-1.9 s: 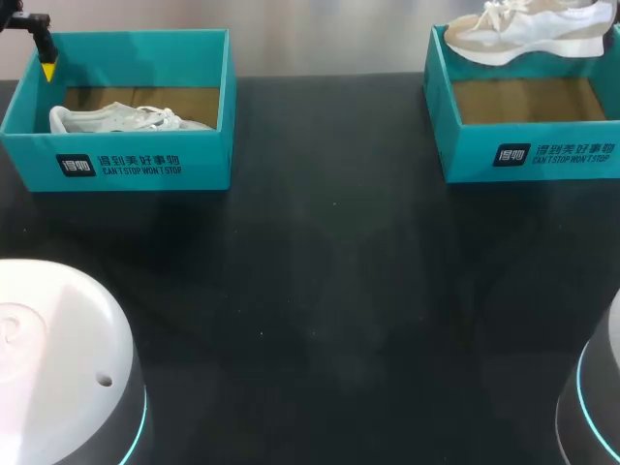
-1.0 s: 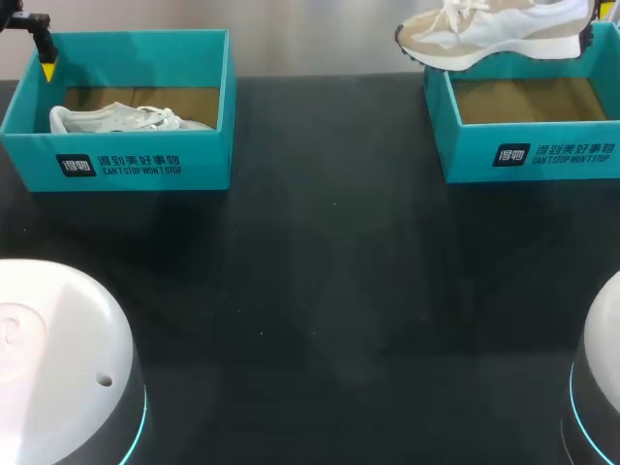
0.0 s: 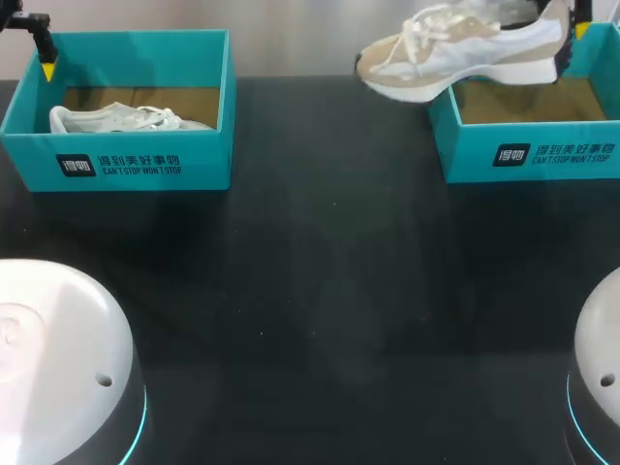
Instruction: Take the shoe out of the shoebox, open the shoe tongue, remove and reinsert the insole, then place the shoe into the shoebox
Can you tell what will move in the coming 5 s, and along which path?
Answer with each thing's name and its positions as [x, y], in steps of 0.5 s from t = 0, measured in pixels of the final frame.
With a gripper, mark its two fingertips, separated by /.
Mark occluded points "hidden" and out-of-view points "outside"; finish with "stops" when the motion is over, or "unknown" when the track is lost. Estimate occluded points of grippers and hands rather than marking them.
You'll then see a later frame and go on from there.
white and beige sneaker: [467, 52] [431, 97] [395, 142] [363, 186] [336, 230] [313, 271] [306, 298] [299, 318] [294, 337] [298, 335] [301, 334]
robot's right gripper: [556, 47]/[571, 45] [519, 75]/[534, 72] [497, 107]/[510, 104] [444, 190]/[457, 188] [435, 210]/[448, 208] [400, 264]/[413, 263] [395, 305]/[408, 305] [393, 324]/[406, 324] [388, 342]/[400, 341] [390, 336]/[403, 335] [388, 336]/[402, 336]

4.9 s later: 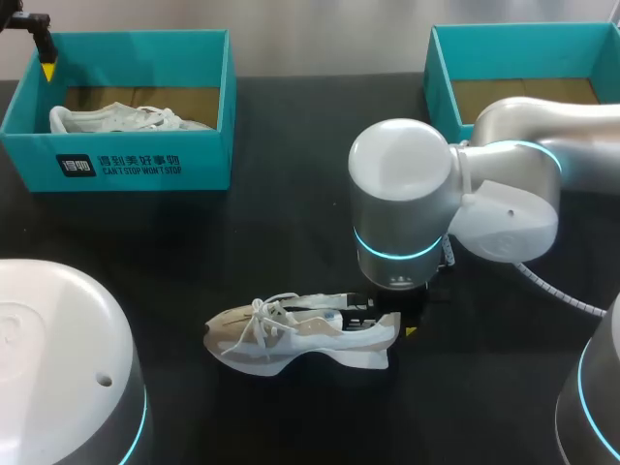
robot's right gripper: [390, 336]/[402, 336] [365, 327]/[412, 326] [348, 307]/[405, 302] [378, 299]/[432, 292] [416, 293]/[461, 269] [446, 311]/[479, 283] [466, 335]/[477, 290] [468, 347]/[472, 299] [473, 349]/[471, 300] [439, 352]/[436, 304] [424, 358]/[421, 310]

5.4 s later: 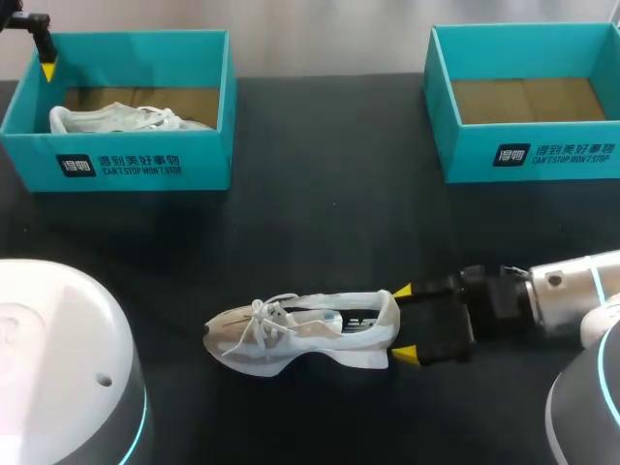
robot's left gripper: [48, 83]/outside [48, 83]/outside [48, 83]/outside [48, 83]/outside [48, 83]/outside [48, 83]/outside [48, 84]/outside [74, 104]/[14, 114] [76, 114]/[26, 135] [112, 176]/[87, 209] [112, 199]/[106, 230]
robot's right gripper: [395, 357]/[392, 311] [380, 359]/[379, 313] [369, 359]/[368, 313] [355, 360]/[354, 314] [349, 360]/[348, 313] stops

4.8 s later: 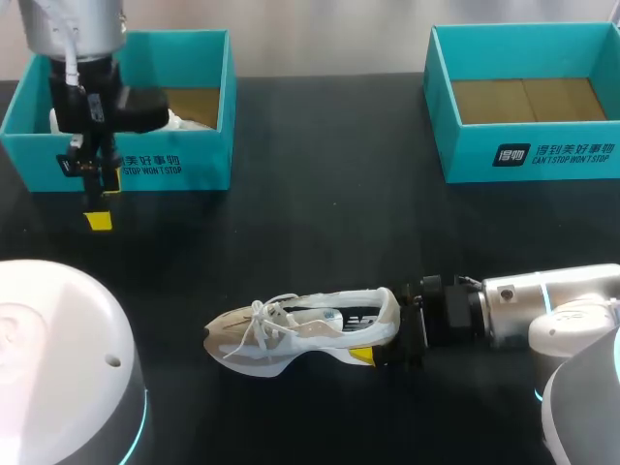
robot's left gripper: [113, 199]/[105, 233] [151, 231]/[165, 265] [193, 279]/[240, 308] [208, 280]/[260, 300] [237, 306]/[300, 308] [262, 312]/[325, 309] [256, 305]/[315, 299] [275, 312]/[333, 311] [297, 312]/[354, 316] [304, 316]/[357, 324] [293, 314]/[344, 326]

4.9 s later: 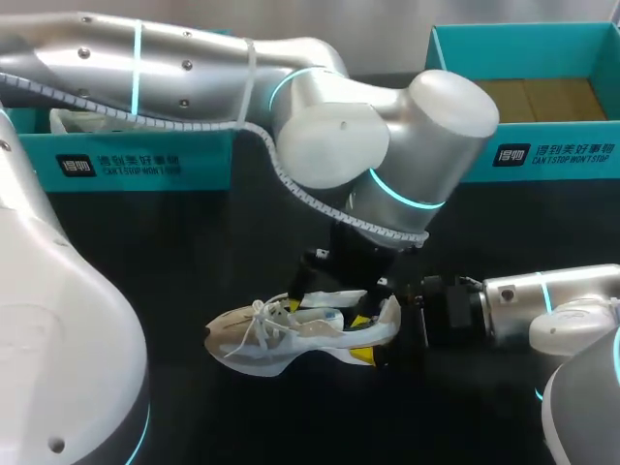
robot's left gripper: [295, 315]/[346, 326] [289, 317]/[339, 330] [278, 316]/[326, 330] [278, 312]/[328, 327] [277, 311]/[327, 325] [283, 309]/[332, 326] [279, 303]/[328, 320] [290, 310]/[314, 317] [306, 315]/[308, 316] [276, 318]/[279, 318] [245, 319]/[247, 318]

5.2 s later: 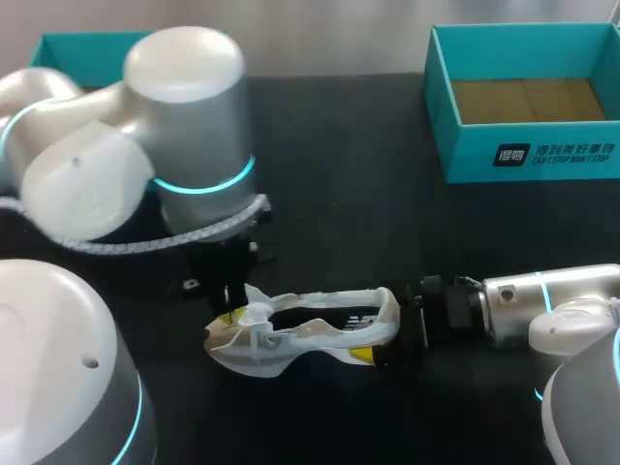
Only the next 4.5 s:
robot's left gripper: [230, 324]/[232, 323] [210, 342]/[213, 340] [193, 349]/[219, 338] [195, 327]/[230, 314] [208, 287]/[248, 280] [247, 272]/[262, 274] [283, 265]/[284, 266] [290, 266]/[291, 267] [292, 281]/[293, 282] [301, 298]/[301, 299]

